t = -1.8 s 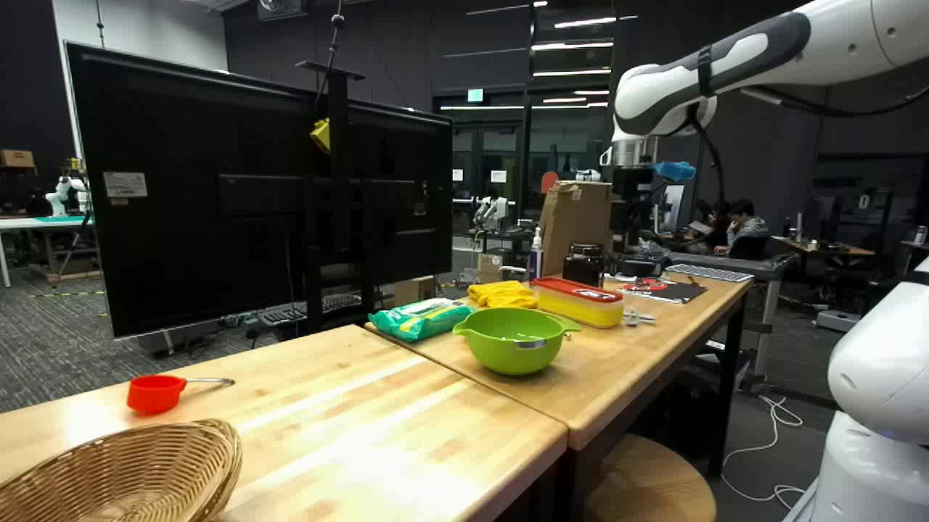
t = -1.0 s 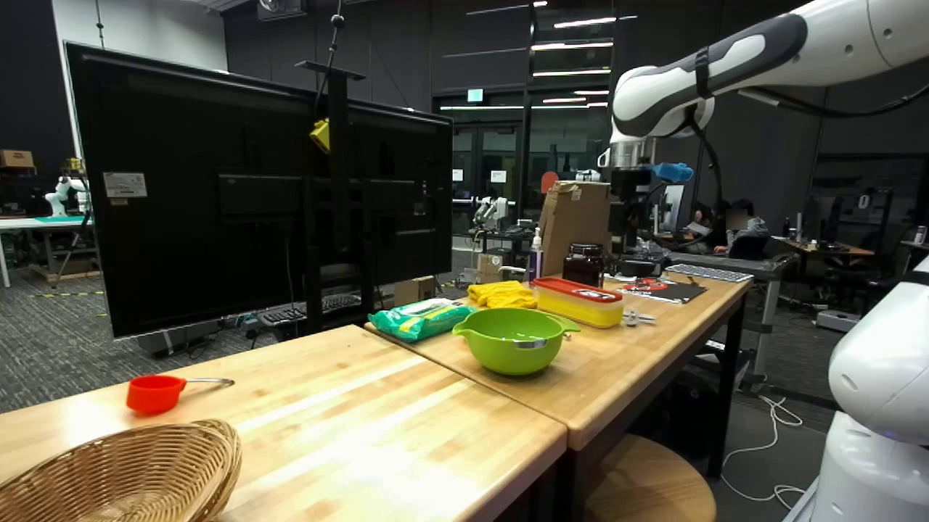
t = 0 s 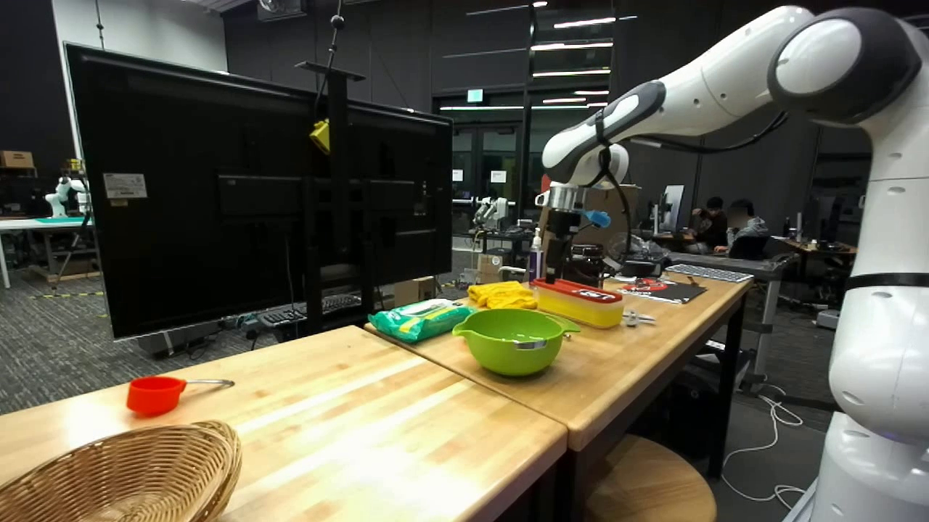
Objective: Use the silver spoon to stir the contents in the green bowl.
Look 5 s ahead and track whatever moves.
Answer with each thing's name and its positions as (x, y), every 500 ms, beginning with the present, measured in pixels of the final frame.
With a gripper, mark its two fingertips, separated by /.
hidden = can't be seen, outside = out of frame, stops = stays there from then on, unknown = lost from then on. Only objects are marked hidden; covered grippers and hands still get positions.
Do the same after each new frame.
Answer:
gripper: (556, 278)/(550, 283) (540, 289)/(528, 294) (538, 295)/(518, 298) (541, 300)/(519, 303) (546, 306)/(524, 309) (550, 314)/(527, 317) (556, 323)/(532, 326) (557, 326)/(534, 330) (556, 327)/(534, 332) (557, 327)/(539, 331) (555, 327)/(551, 328)

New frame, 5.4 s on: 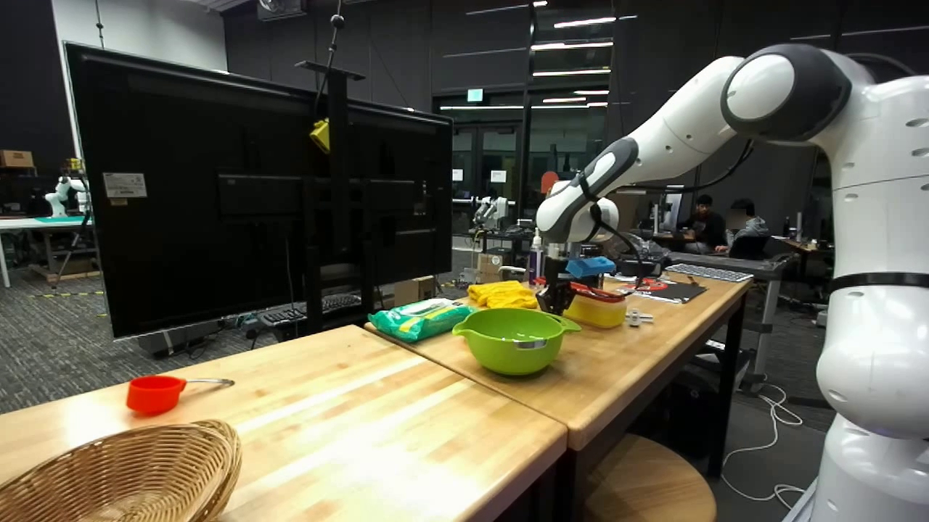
silver spoon: hidden (563, 319) (597, 293) (628, 245) (615, 228) (576, 251) (554, 271) (542, 281) (526, 300) (516, 318) (514, 331)
gripper: (555, 327)/(552, 328) (573, 325)/(570, 327) (607, 291)/(605, 292) (650, 237)/(649, 238) (630, 216)/(630, 217) (581, 244)/(581, 245) (567, 263)/(566, 264) (554, 259)/(551, 260) (536, 286)/(533, 287) (524, 310)/(520, 311) (523, 326)/(519, 327)

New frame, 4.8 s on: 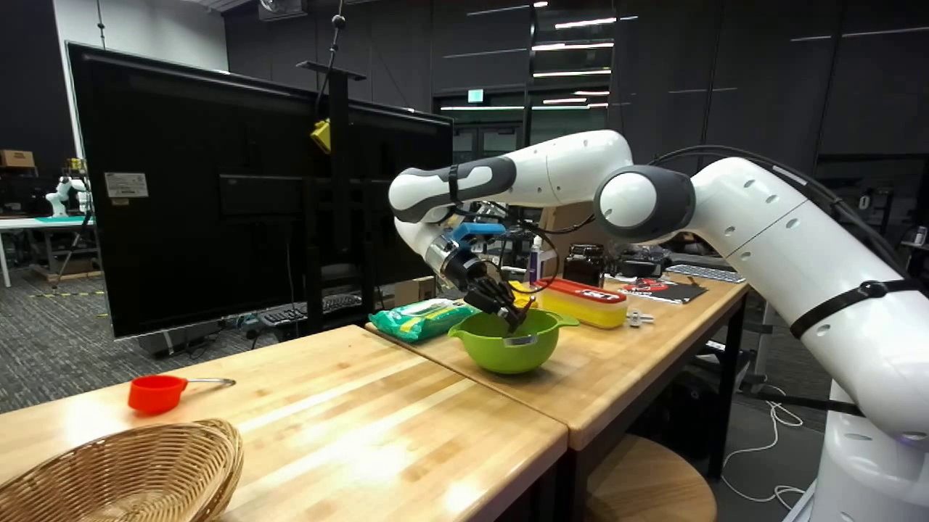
silver spoon: (512, 328) (516, 336) (521, 341) (534, 319) (563, 299) (578, 296) (577, 304) (573, 307) (565, 306) (556, 313) (553, 318)
gripper: (522, 321)/(518, 322) (522, 336)/(518, 337) (525, 336)/(521, 337) (546, 312)/(542, 313) (580, 285)/(576, 286) (595, 276)/(592, 277) (596, 282)/(593, 283) (589, 291)/(586, 292) (583, 284)/(580, 284) (572, 297)/(569, 297) (567, 305)/(565, 305)

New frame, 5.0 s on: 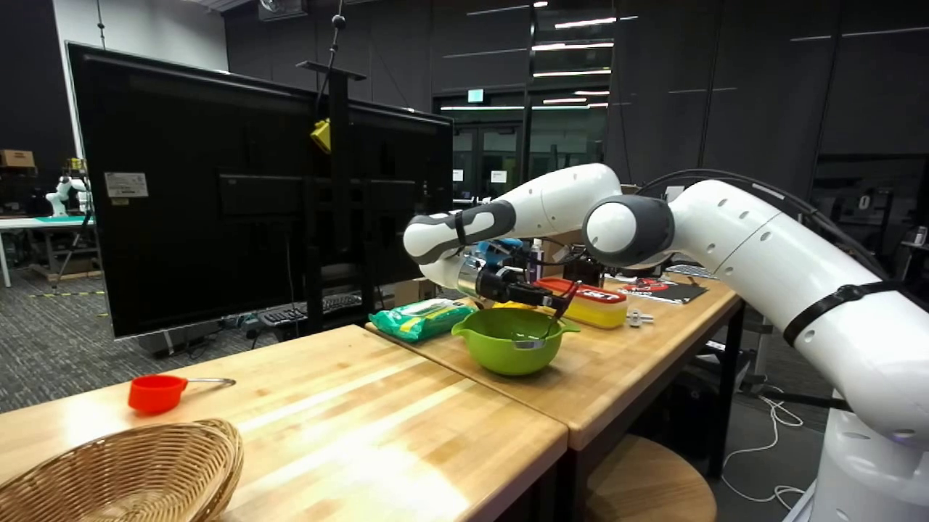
silver spoon: (553, 318) (548, 315) (539, 318) (529, 319) (522, 320) (515, 320) (512, 320) (513, 317) (514, 315) (519, 321) (536, 326)
gripper: (567, 305)/(565, 305) (562, 299)/(560, 299) (549, 308)/(548, 308) (543, 309)/(541, 309) (533, 309)/(532, 309) (527, 311)/(526, 311) (524, 313)/(522, 313) (525, 310)/(522, 310) (526, 305)/(523, 305) (528, 314)/(524, 314) (544, 320)/(540, 320)

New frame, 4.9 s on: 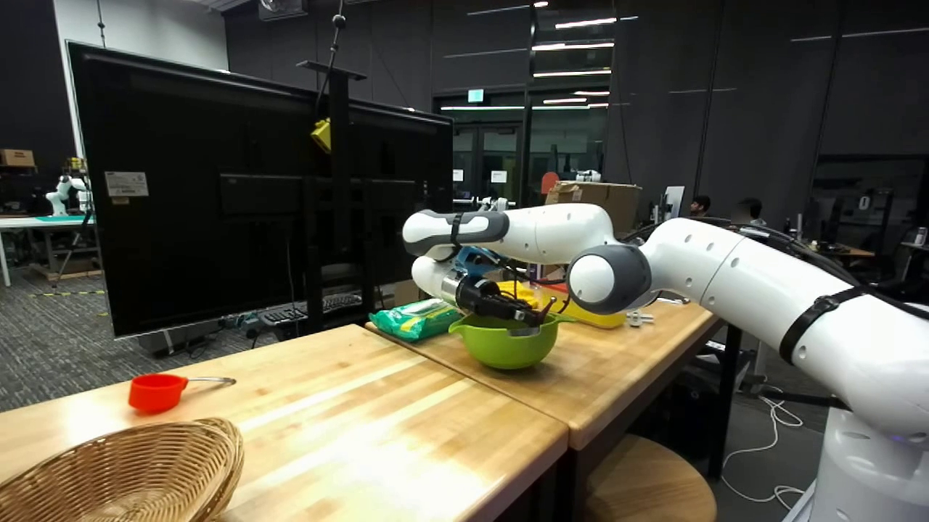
silver spoon: (534, 328) (547, 317) (549, 315) (545, 325) (541, 332) (535, 334) (528, 332) (522, 328) (516, 324) (509, 321) (500, 323)
gripper: (541, 321)/(537, 321) (558, 301)/(555, 301) (561, 301)/(557, 301) (558, 321)/(555, 321) (551, 328)/(548, 328) (546, 331)/(543, 330) (538, 332)/(535, 331) (531, 326)/(528, 326) (530, 316)/(526, 316) (524, 314)/(521, 314) (515, 319)/(512, 319)

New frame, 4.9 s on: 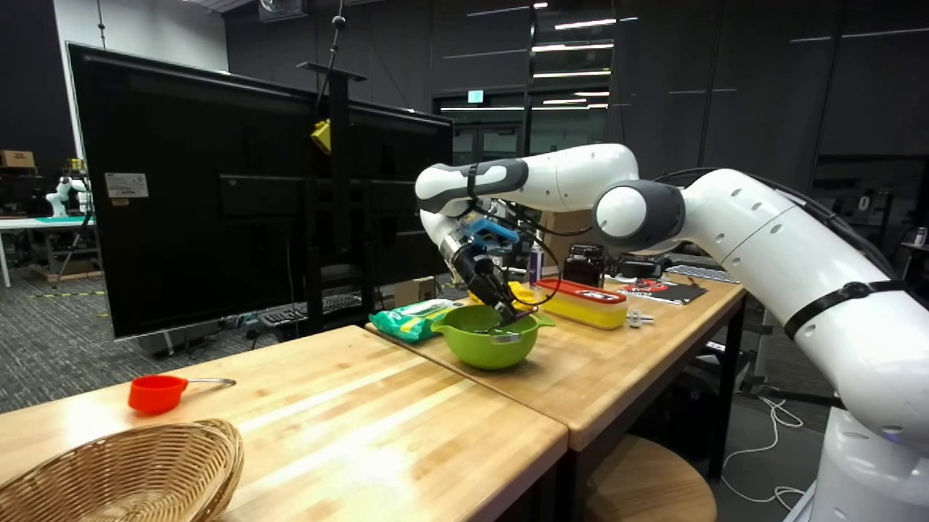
silver spoon: (501, 323) (497, 322) (499, 306) (502, 289) (508, 268) (514, 259) (516, 278) (524, 302) (533, 326) (536, 335) (536, 335)
gripper: (516, 318)/(513, 318) (511, 319)/(508, 319) (513, 309)/(510, 308) (516, 288)/(513, 288) (524, 262)/(521, 262) (521, 255)/(517, 255) (522, 276)/(518, 276) (535, 306)/(532, 306) (546, 335)/(543, 336) (551, 338)/(542, 340) (562, 323)/(545, 329)

